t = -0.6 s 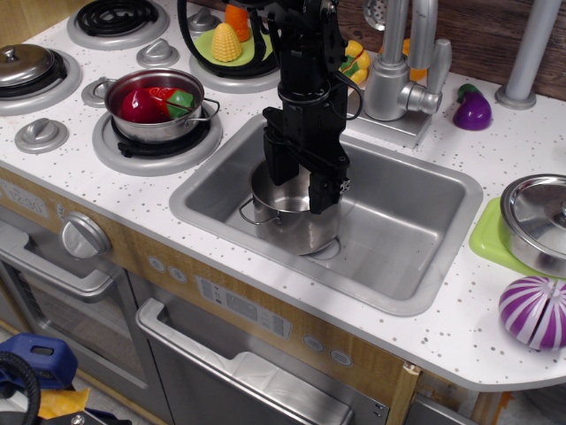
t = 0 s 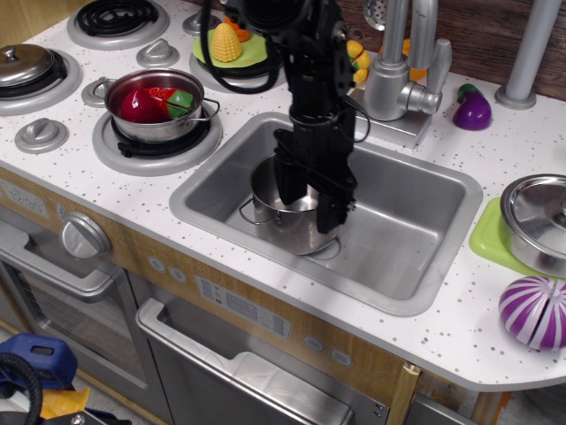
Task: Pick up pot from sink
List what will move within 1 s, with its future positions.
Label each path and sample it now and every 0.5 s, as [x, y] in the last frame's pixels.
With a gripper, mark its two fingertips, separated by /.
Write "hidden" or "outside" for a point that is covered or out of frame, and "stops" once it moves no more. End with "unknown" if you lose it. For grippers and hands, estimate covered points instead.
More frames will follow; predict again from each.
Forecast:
tall steel pot: [295, 205] [290, 207] [282, 211]
black gripper: [291, 200]/[326, 230] [298, 212]/[324, 236] [301, 223]/[311, 236]

